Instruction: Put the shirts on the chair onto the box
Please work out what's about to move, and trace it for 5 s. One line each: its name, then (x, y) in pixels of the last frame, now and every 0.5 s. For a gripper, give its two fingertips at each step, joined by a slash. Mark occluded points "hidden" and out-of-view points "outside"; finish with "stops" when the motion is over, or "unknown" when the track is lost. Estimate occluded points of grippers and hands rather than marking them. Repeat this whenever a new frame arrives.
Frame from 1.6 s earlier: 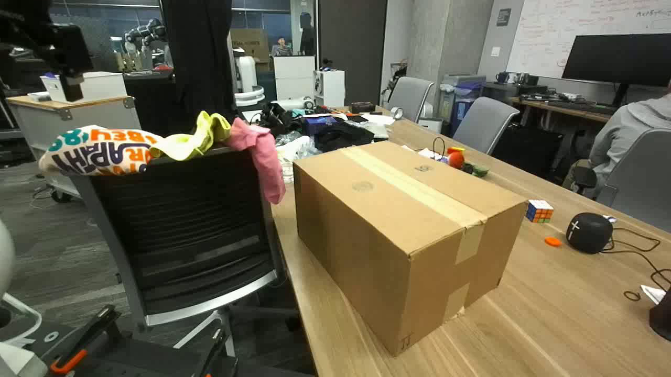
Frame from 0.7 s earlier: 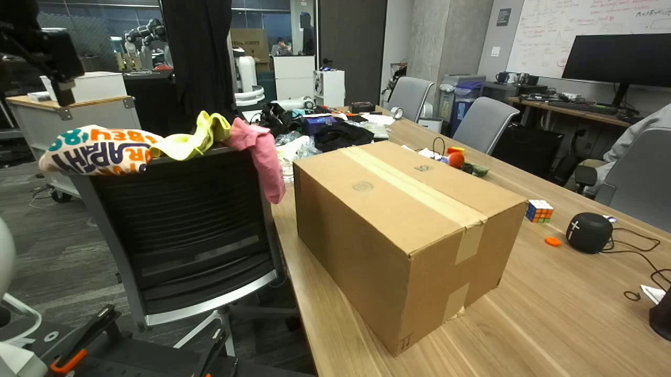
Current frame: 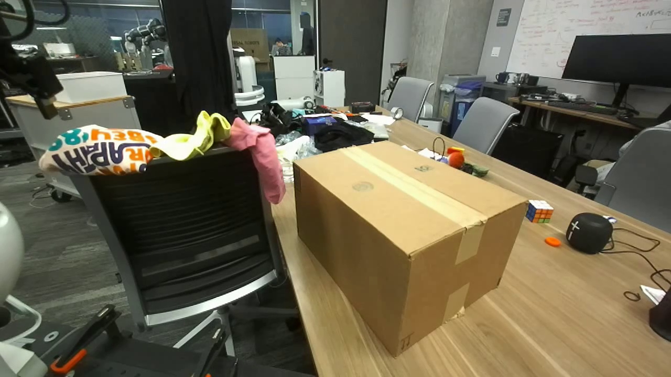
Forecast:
white shirt with colorful lettering: (101, 151) (101, 151) (101, 151) (101, 151) (102, 152) (103, 153) (97, 143) (89, 110) (127, 76) (164, 42) (216, 20)
gripper: (52, 116)/outside (43, 132)/outside (56, 140)/(3, 142) (80, 137)/(32, 145) (99, 136)/(58, 150) (105, 143)/(79, 153) (96, 142)/(90, 144) (69, 61)/(63, 62) outside outside outside

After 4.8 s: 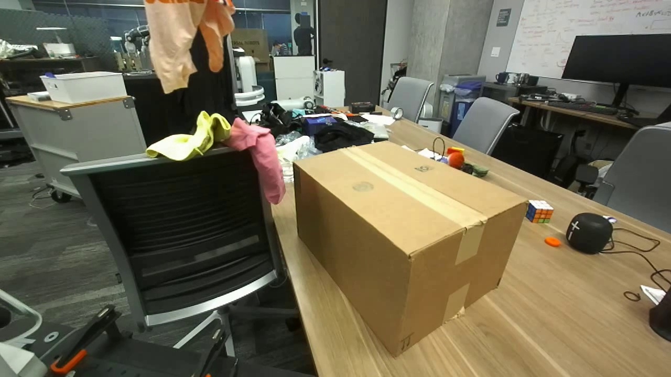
white shirt with colorful lettering: (187, 21) (261, 18) (335, 16) (376, 45) (386, 185) stops
gripper: outside outside outside outside outside outside/(277, 2) (192, 44)/(169, 49) (148, 92)/(116, 97) (166, 112)/(133, 121) (185, 113)/(154, 125) (192, 124)/(161, 135)

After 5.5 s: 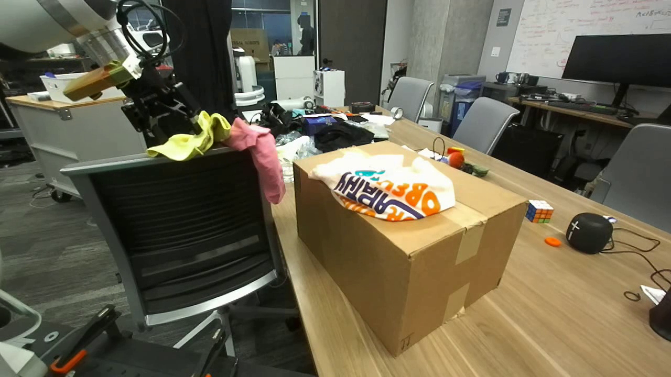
yellow cloth: (193, 138) (196, 140) (200, 141) (181, 113) (178, 81) (200, 44) (238, 15) (318, 9) (381, 14) (409, 71) (402, 179)
gripper: (198, 133)/(167, 143) (206, 139)/(176, 149) (201, 145)/(186, 149) (186, 126)/(181, 127) (153, 43)/(148, 44) outside outside outside outside outside outside

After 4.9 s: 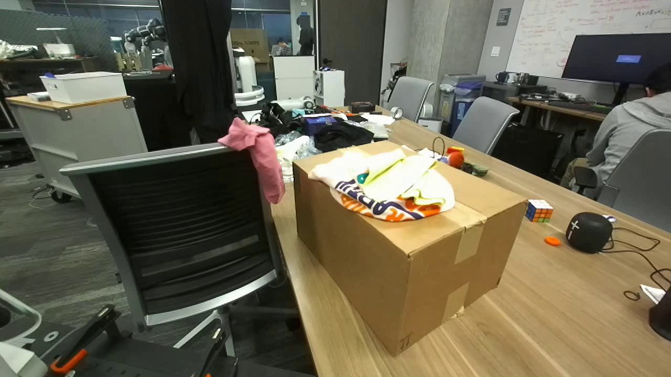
gripper: outside outside/(257, 12) (225, 46)/(201, 55) (209, 84)/(182, 91) (193, 113)/(164, 115) (200, 125)/(172, 125) (230, 115)/(204, 121) (238, 116)/(213, 123) (242, 131)/(219, 137) (248, 133)/(225, 138) (245, 138)/(234, 141)

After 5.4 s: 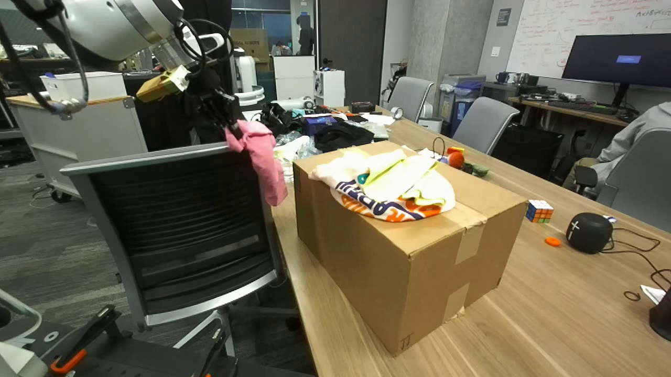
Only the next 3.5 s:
pink cloth: (260, 158) (241, 132) (234, 88) (257, 80) (301, 71) (341, 111) (350, 159) (349, 161)
gripper: (240, 137)/(237, 138) (219, 90)/(217, 90) (219, 28)/(217, 28) (238, 17)/(235, 17) outside outside outside (267, 26)/(249, 33)

